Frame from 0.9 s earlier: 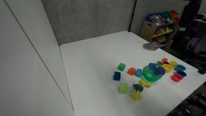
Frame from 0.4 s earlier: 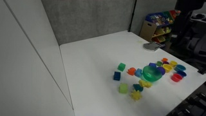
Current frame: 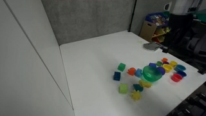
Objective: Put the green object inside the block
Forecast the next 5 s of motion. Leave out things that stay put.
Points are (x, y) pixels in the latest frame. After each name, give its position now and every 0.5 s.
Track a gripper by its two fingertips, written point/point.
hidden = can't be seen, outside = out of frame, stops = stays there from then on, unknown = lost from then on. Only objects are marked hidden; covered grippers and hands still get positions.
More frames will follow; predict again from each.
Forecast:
dark green toy: (138, 88) (138, 88) (138, 88) (138, 88) (138, 88) (138, 88) (138, 88) (139, 87) (142, 81) (148, 71) (154, 62)
gripper: (172, 45)/(165, 52) (171, 48)/(163, 53) (166, 53)/(160, 59) (157, 64)/(152, 70) (151, 75)/(145, 80) (145, 80)/(139, 85) (141, 83)/(135, 88) (139, 86)/(136, 88) (138, 81)/(136, 82) (141, 69)/(140, 70) (154, 61)/(153, 62)

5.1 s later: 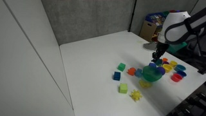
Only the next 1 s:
dark green toy: (157, 62) (148, 74) (147, 75)
gripper: (157, 60)/(154, 61) (162, 59)/(156, 62) (170, 53)/(163, 57)

